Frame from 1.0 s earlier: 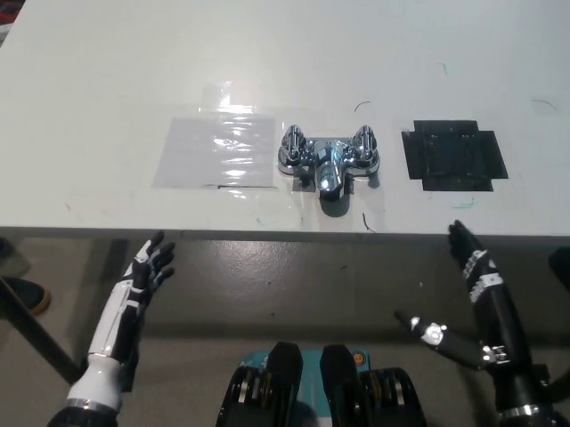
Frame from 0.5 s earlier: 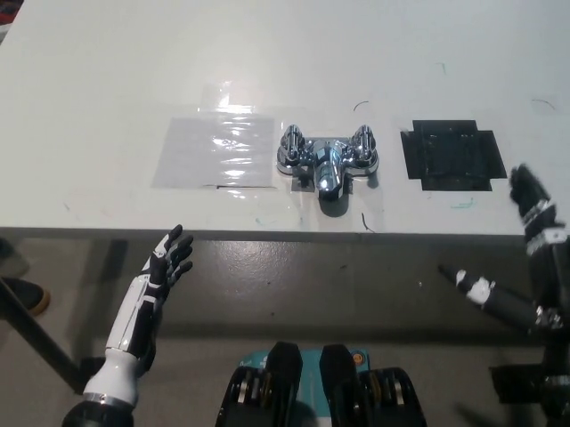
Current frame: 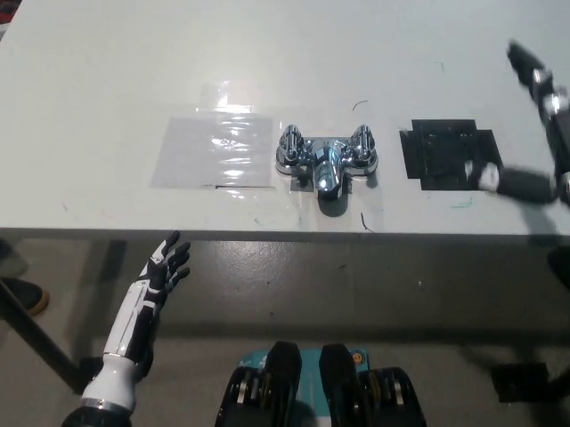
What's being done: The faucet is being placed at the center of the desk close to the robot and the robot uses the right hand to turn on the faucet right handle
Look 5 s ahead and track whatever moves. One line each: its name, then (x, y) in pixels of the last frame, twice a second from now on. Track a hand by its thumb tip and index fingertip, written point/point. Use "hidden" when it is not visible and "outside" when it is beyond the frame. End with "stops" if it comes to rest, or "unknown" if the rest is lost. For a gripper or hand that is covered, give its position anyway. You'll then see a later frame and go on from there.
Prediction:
chrome faucet lever handle: (366, 140) (366, 140) (366, 140) (366, 140) (366, 140) (366, 140) (366, 140) (367, 140) (369, 140) (374, 139) (379, 135)
left hand: (151, 260)/(177, 232) (147, 266)/(173, 238) (144, 272)/(170, 245) (142, 277)/(169, 250) (142, 278)/(169, 251) (142, 277)/(169, 250) (141, 275)/(168, 249) (139, 273)/(167, 246) stops
right hand: (465, 169)/(512, 42) (384, 73)/(422, 0) (345, 73)/(338, 0) (337, 89)/(325, 7) (355, 120)/(342, 45) (359, 144)/(345, 77) (357, 156)/(345, 94) (354, 162)/(350, 100) (352, 164)/(362, 102) (363, 167)/(376, 104) (374, 149)/(386, 93)

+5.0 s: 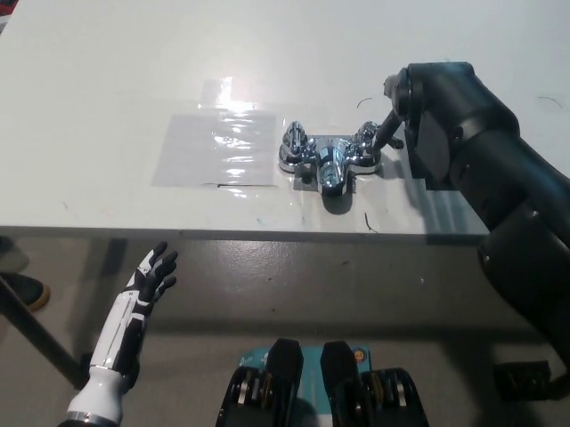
left hand: (137, 270)/(166, 242) (137, 266)/(166, 238) (138, 262)/(166, 234) (137, 260)/(166, 232) (137, 264)/(165, 237) (135, 260)/(163, 232) (134, 253)/(161, 225) (134, 256)/(161, 228) (133, 266)/(159, 238) (124, 280)/(151, 253) (117, 281)/(143, 253)
right hand: (374, 149)/(386, 93) (375, 141)/(390, 81) (382, 167)/(405, 102) (422, 142)/(438, 91) (426, 122)/(441, 65) outside outside (458, 179)/(489, 84) (452, 246)/(495, 151) (460, 299)/(538, 173) (431, 331)/(484, 253)

